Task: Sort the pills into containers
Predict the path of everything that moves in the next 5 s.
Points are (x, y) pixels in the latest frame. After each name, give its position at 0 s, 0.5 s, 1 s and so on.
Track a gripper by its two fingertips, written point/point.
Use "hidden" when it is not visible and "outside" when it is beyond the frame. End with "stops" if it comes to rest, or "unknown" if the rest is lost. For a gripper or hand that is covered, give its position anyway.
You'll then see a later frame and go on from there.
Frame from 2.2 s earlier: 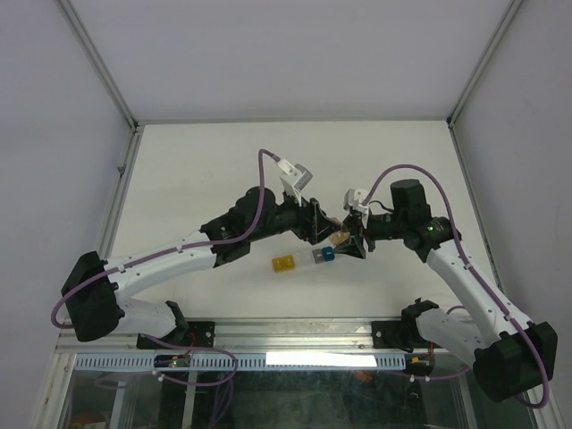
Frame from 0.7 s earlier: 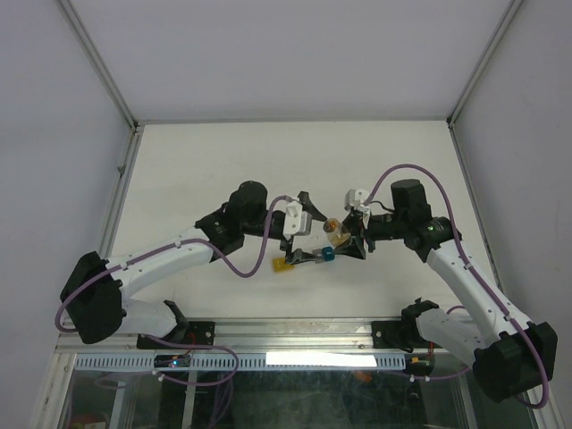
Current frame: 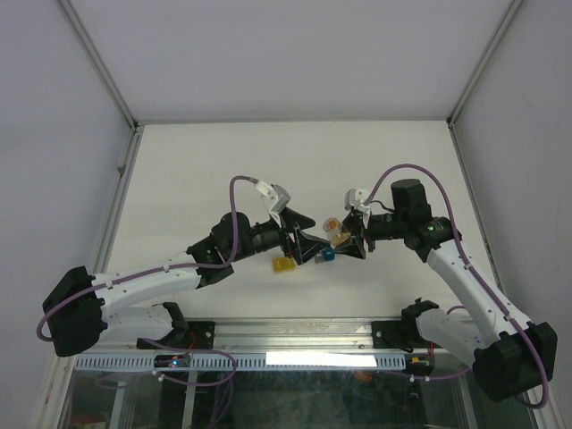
robot's left gripper: (315, 222)/(330, 241) (328, 219)/(340, 230) (335, 225)/(341, 236) (333, 214)/(329, 248) (303, 215)/(309, 251) (308, 214)/(325, 232) (319, 216)/(337, 229) (330, 219)/(342, 228) (334, 224)/(339, 235) (329, 214)/(327, 245) (308, 209)/(322, 236)

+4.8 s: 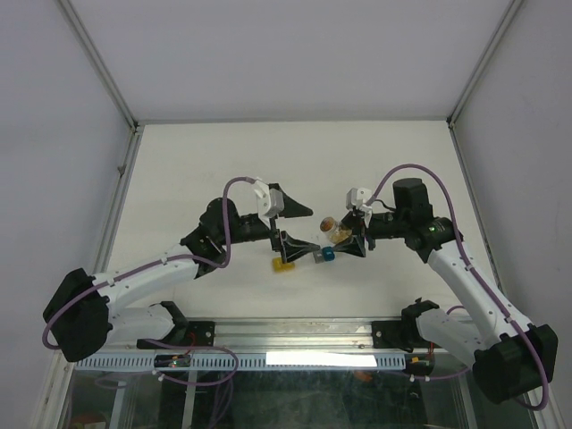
clear pill bottle with yellow pills: (335, 231) (336, 231) (336, 231) (336, 231) (336, 231) (336, 231) (333, 232) (279, 212) (222, 174) stops
robot's left gripper: (312, 212)/(320, 245) (318, 214)/(336, 233) (329, 221)/(337, 229) (328, 213)/(335, 249) (327, 208)/(338, 233) (335, 220)/(340, 230) (331, 219)/(335, 230) (266, 193)/(275, 198) (210, 163)/(220, 162) (210, 161)/(238, 159) (280, 216)/(296, 241)
robot's right gripper: (332, 247)/(333, 230) (332, 247)/(333, 230) (332, 247)/(334, 230) (332, 247)/(333, 230) (332, 247)/(334, 230) (332, 247)/(334, 230) (332, 254)/(335, 223) (337, 248)/(342, 216) (337, 246)/(343, 214) (336, 243)/(343, 213) (338, 231)/(344, 209)

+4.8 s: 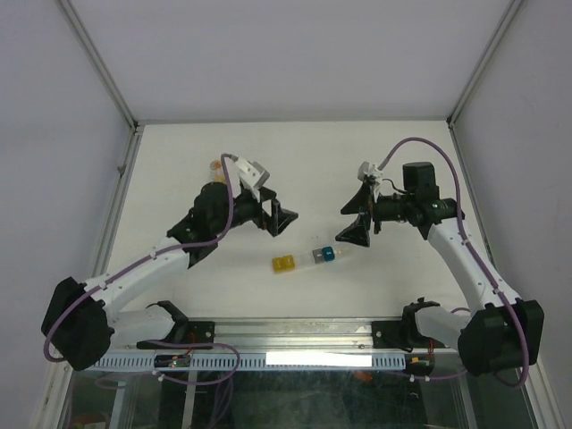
robot's left gripper: (275, 193)/(297, 213) (300, 239)/(309, 268) (303, 245)/(313, 272) (306, 250)/(310, 262) (307, 250)/(311, 261) (308, 249)/(312, 261) (309, 250)/(313, 262) (309, 250)/(313, 262) (309, 249)/(314, 263) (315, 233)/(326, 262) (287, 214)/(300, 229)
robot's right gripper: (336, 237)/(341, 212) (340, 229)/(348, 214) (342, 225)/(349, 216) (343, 222)/(346, 220) (337, 230)/(337, 230) (336, 237)/(336, 237) (340, 248)/(340, 248) (339, 241)/(339, 241) (337, 245)/(338, 244) (347, 233)/(351, 224) (365, 225)/(382, 200)

